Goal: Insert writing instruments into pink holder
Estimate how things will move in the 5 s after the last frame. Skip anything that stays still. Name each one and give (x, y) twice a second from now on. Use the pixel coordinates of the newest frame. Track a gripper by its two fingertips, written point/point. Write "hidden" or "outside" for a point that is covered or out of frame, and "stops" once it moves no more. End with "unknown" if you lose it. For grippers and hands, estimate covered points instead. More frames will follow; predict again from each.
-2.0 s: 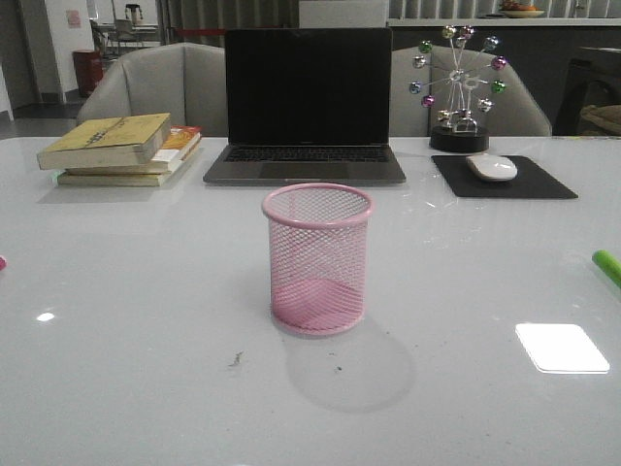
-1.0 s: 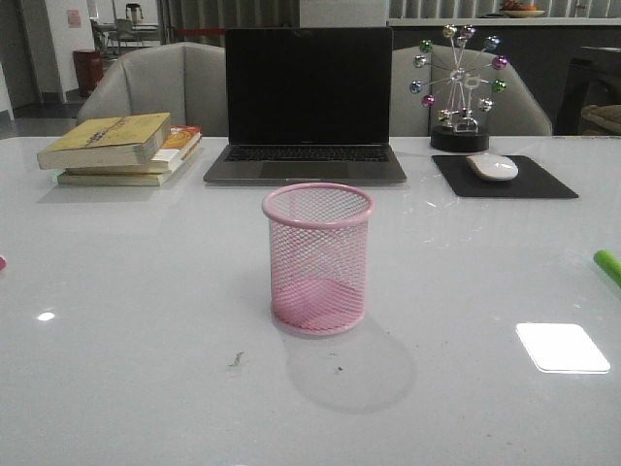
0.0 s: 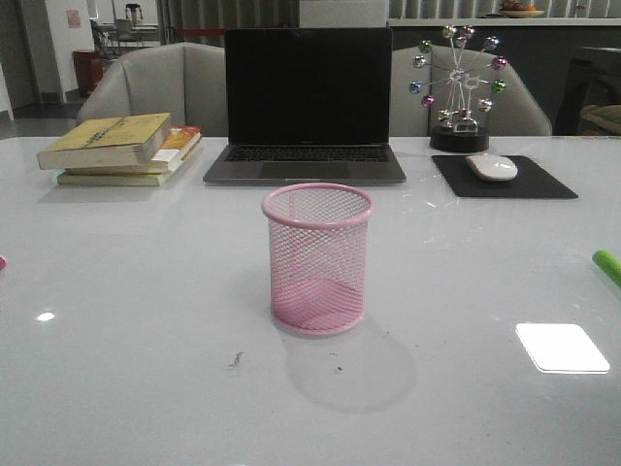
green marker pen: (612, 271) (612, 271) (612, 271) (612, 271) (613, 272) (613, 273) (600, 191) (447, 142) (319, 118) (314, 168) (309, 218)
robot's right gripper: outside outside outside outside (589, 280)/outside (596, 281)/outside (567, 174)/(598, 174) outside (285, 81)/(314, 78) (278, 152)/(312, 144) (346, 19)/(394, 14)

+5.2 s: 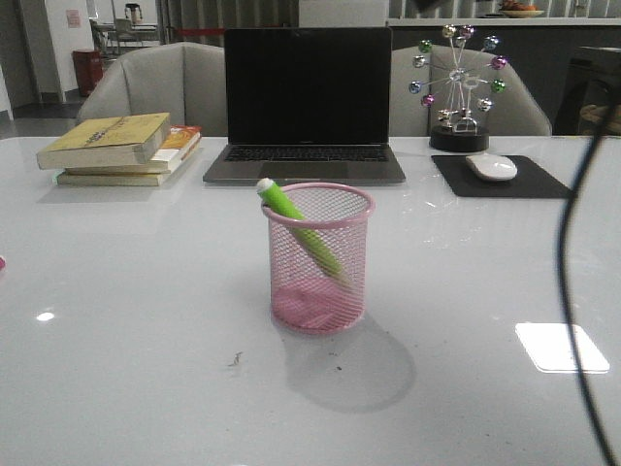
green marker pen: (307, 236) (307, 236) (307, 236) (307, 236) (307, 236) (307, 236) (307, 236) (307, 236) (307, 236) (303, 236) (292, 236)
pink marker pen: (1, 263) (1, 263) (1, 263) (1, 263) hidden hidden hidden hidden (176, 91) (311, 102) (325, 160)
pink mesh pen holder: (317, 257) (317, 257) (317, 257) (317, 257) (317, 257) (317, 257) (317, 257) (317, 257) (317, 257) (314, 258) (305, 260)
robot's left gripper: outside outside outside outside outside outside outside (22, 141)/(43, 139) outside (329, 36)/(356, 36) (350, 112)/(374, 117)

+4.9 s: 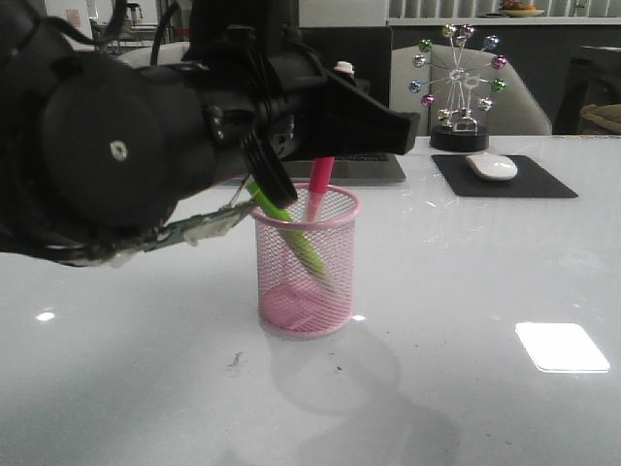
pink marker pen: (327, 147) (318, 198) (293, 226) (299, 230) stops
robot's left gripper: (349, 96)/(374, 100) (354, 118)/(401, 130) (316, 13)/(366, 16) outside/(11, 47) outside outside outside outside outside outside outside

